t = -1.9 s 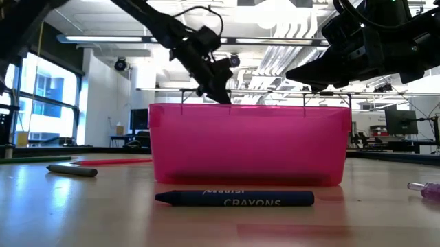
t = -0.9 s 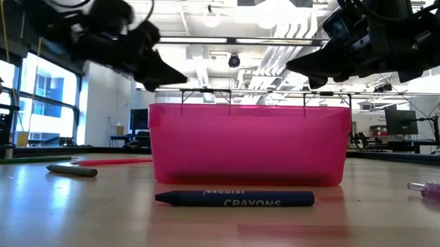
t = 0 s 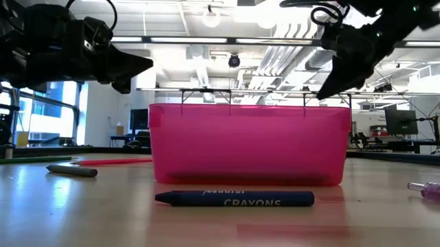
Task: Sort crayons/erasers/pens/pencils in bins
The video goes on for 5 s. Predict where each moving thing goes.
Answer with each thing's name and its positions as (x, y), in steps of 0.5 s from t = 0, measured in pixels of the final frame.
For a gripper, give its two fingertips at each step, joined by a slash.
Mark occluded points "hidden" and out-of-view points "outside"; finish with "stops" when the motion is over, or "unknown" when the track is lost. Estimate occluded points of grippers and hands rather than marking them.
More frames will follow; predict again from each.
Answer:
robot's left gripper: (153, 63)/(153, 63) (152, 76)/(152, 76) (146, 129)/(146, 129) (96, 137)/(96, 136) (88, 154)/(92, 152) (78, 167)/(81, 167) (75, 167)/(75, 167) (67, 142)/(67, 142) (83, 114)/(83, 114) (77, 124)/(77, 124) (65, 153)/(65, 153)
robot's right gripper: (316, 98)/(316, 98) (324, 91)/(327, 94) (302, 80)/(302, 81) (302, 82)/(302, 82) (306, 71)/(306, 71) (305, 69)/(305, 69) (305, 69)/(305, 69) (305, 67)/(305, 67) stops

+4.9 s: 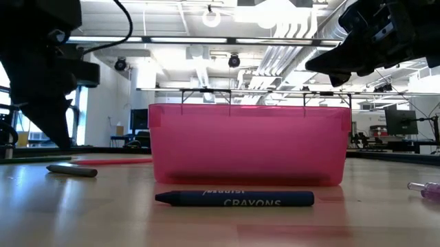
red pencil: (114, 161) (116, 162) (116, 162) (116, 162) (113, 153) (115, 145) (108, 155) (102, 160) stops
robot's left gripper: (67, 150)/(67, 150) (83, 157)/(85, 157) (80, 169)/(81, 170) (75, 168)/(75, 168) (69, 143)/(69, 143) (73, 129)/(73, 129) (56, 159)/(56, 159) (44, 165)/(42, 166) (50, 165)/(47, 167) (52, 166)/(52, 166) (54, 157)/(54, 157)

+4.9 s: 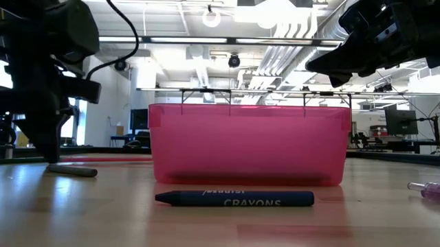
robot's left gripper: (54, 162)/(54, 162) (66, 120)/(66, 120) (137, 92)/(137, 92) (185, 126)/(185, 126) (193, 138)/(193, 138) (196, 138)/(196, 138) (199, 122)/(199, 122) (210, 84)/(210, 84) (188, 71)/(188, 70) (106, 119)/(106, 119) (75, 144)/(57, 144)

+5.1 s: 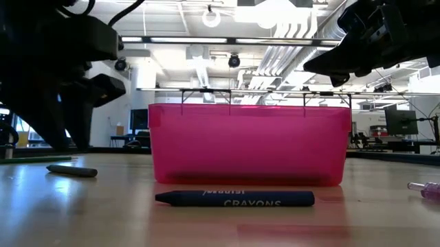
gray crayon: (72, 170) (72, 170) (72, 170) (72, 170) (92, 144) (141, 78) (189, 60) hidden hidden hidden hidden
robot's left gripper: (84, 149)/(67, 150) (82, 161)/(71, 163) (77, 163)/(67, 164) (72, 180)/(63, 181) (91, 158)/(90, 158) (134, 78)/(134, 78) (194, 47)/(195, 47) (220, 104)/(220, 104) (226, 136)/(227, 136) (225, 129)/(227, 129) (228, 95)/(229, 95)

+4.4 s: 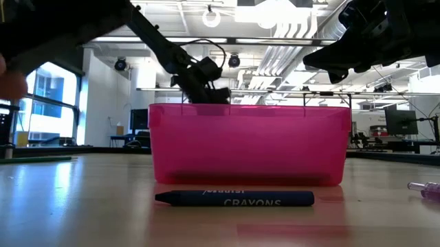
purple pen: (429, 191) (429, 191) (429, 191) (429, 191) (429, 191) (429, 191) (429, 191) (429, 191) (427, 190) (416, 153) (368, 9)
robot's left gripper: (225, 134)/(226, 134) (232, 104)/(232, 103) (200, 69)/(200, 69) (165, 58)/(165, 58) (160, 53)/(160, 53) (160, 55)/(160, 55) stops
robot's right gripper: (303, 60)/(303, 60) (302, 62)/(302, 62) (300, 67)/(300, 67) (307, 63)/(307, 63) (322, 73)/(322, 73) (364, 73)/(364, 73) outside outside outside outside (374, 16)/(376, 18)

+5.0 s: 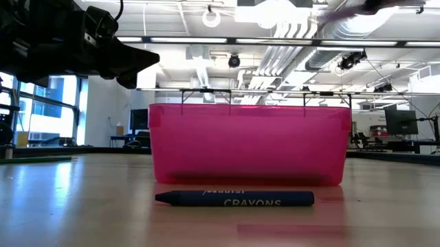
robot's left gripper: (159, 58)/(159, 58) (159, 58)/(159, 58) (160, 59)/(160, 59) (160, 59)/(160, 59) (160, 60)/(160, 60) (160, 62)/(160, 62) (160, 66)/(160, 66) (171, 68)/(171, 68) (169, 92)/(169, 92) (88, 113)/(88, 113) (67, 143)/(67, 143)
robot's right gripper: (374, 16)/(376, 18) (232, 36)/(233, 37) (202, 105)/(202, 106) (230, 157)/(231, 158) (231, 151)/(236, 154) (227, 60)/(228, 61) (246, 70)/(246, 70) (279, 81)/(279, 81) (287, 89)/(287, 89) (290, 86)/(290, 86) (291, 87)/(291, 87)

